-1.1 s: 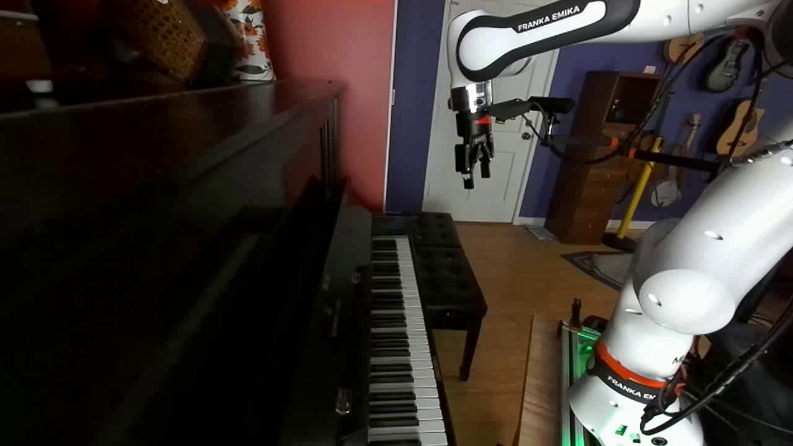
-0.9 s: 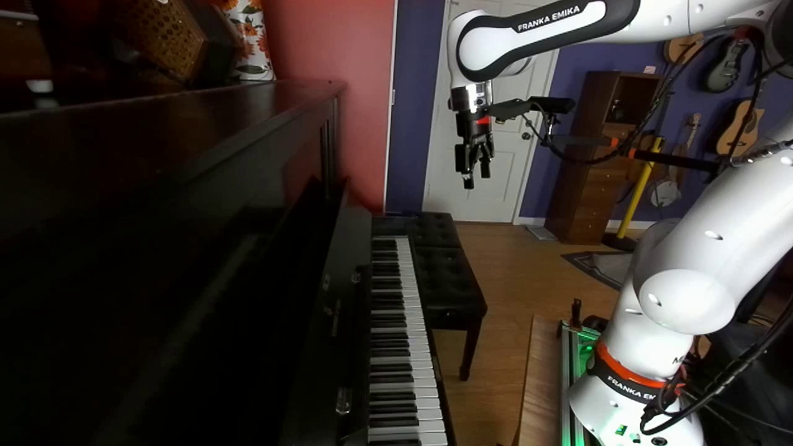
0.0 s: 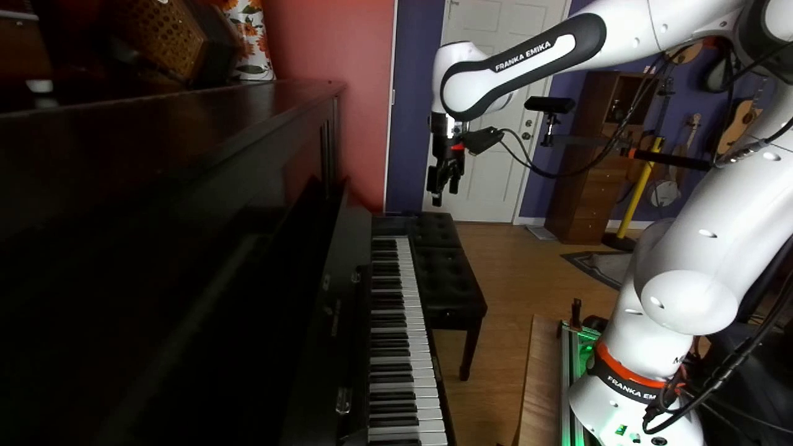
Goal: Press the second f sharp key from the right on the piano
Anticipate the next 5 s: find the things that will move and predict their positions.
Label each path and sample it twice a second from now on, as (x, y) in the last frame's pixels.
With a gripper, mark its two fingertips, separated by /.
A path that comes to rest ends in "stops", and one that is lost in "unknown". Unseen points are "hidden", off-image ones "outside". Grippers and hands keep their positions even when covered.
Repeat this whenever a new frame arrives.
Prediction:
gripper: (454, 195)/(439, 207) (434, 224)/(418, 234) (433, 226)/(417, 236) (426, 241)/(415, 254) (414, 261)/(410, 270) (408, 273)/(407, 274) (398, 278)/(398, 278) (395, 280)/(395, 280) (395, 283)/(395, 283) (394, 283)/(394, 283) (393, 267)/(389, 276)

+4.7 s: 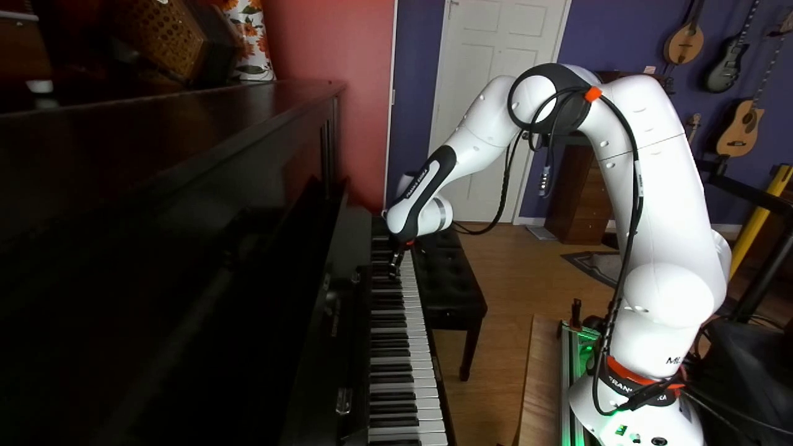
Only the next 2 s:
gripper: (394, 277)/(392, 281) (393, 257)/(388, 269) (398, 240)/(390, 254) (414, 224)/(405, 238) unknown

